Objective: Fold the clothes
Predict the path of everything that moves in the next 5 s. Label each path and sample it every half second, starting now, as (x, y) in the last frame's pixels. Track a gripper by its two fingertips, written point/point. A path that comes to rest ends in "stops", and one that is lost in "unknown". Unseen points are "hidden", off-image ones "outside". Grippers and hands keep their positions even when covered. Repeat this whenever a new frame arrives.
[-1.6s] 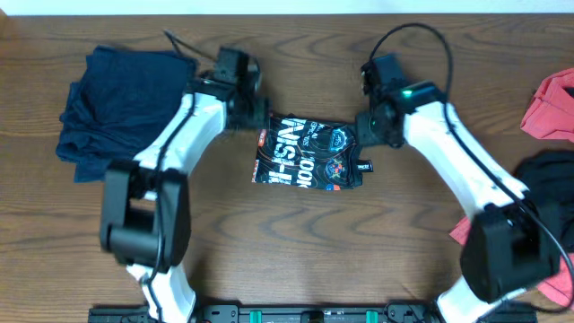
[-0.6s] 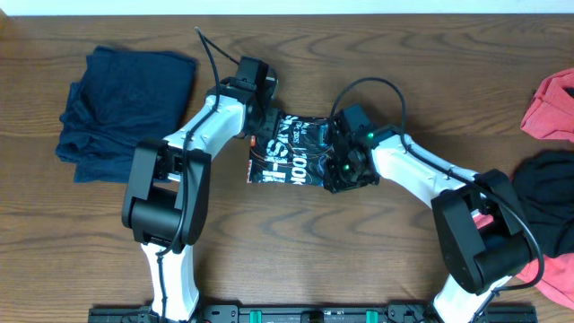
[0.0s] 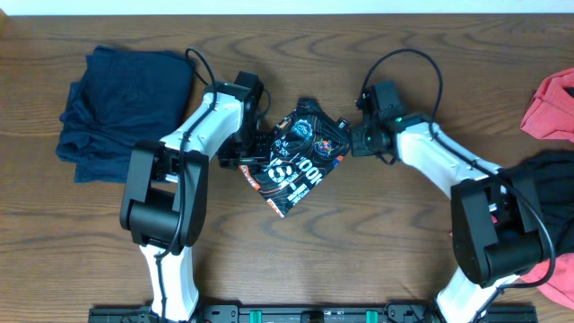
black shirt with white lettering: (295, 157) (295, 157) (295, 158) (296, 161) (297, 163) (248, 119) (199, 75) (165, 71) (164, 74) (144, 85) (122, 99)
robot's left gripper: (237, 165)/(262, 164) (244, 87)/(284, 93) (266, 105)/(297, 118) (276, 114)/(301, 124) (294, 135)/(302, 137) (291, 132)/(292, 132) (197, 40)/(198, 40) (146, 42)/(147, 42) (159, 42)/(160, 42) (88, 68)/(89, 67) (63, 115)/(76, 101)
robot's right gripper: (352, 143)/(368, 142) (363, 146)/(383, 144) (366, 155)/(387, 153) (366, 157)/(387, 155) (368, 159)/(388, 157) (371, 161)/(392, 159) (377, 160)/(398, 159) (378, 161)/(399, 159) (379, 160)/(401, 158) (380, 162)/(402, 161) (382, 163)/(404, 162)

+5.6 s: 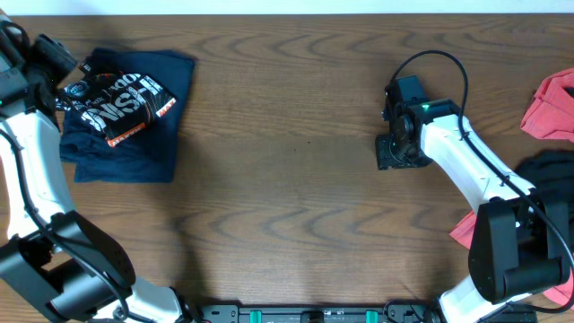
robot's left gripper: (47, 69)/(62, 54) (103, 140)/(115, 127) (68, 109)/(93, 85) (201, 90)/(244, 90) (183, 136)/(229, 138) (150, 162)/(203, 162) (149, 200)/(201, 200) stops
robot's right gripper: (382, 162)/(404, 161) (382, 163)/(405, 161) (372, 161)/(413, 159) (359, 128)/(397, 130) (412, 129)/(456, 139) (421, 152)/(472, 154) (418, 214)/(468, 216) (419, 222)/(468, 225) (427, 216)/(479, 215) (428, 180)/(481, 178) (417, 181)/(468, 177)

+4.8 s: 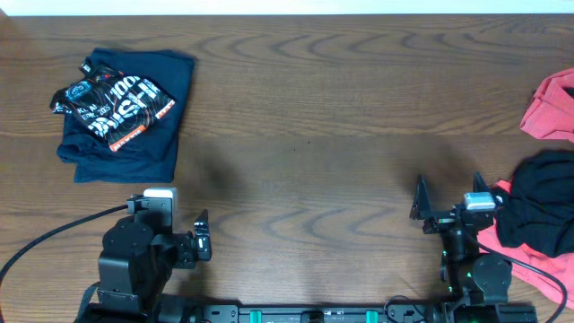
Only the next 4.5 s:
robot's left gripper: (150, 204)/(202, 203) (150, 204)/(202, 203) (150, 204)/(202, 203) (150, 204)/(202, 203) (140, 212)/(192, 209) (144, 192)/(193, 186) (148, 184)/(195, 178) stops

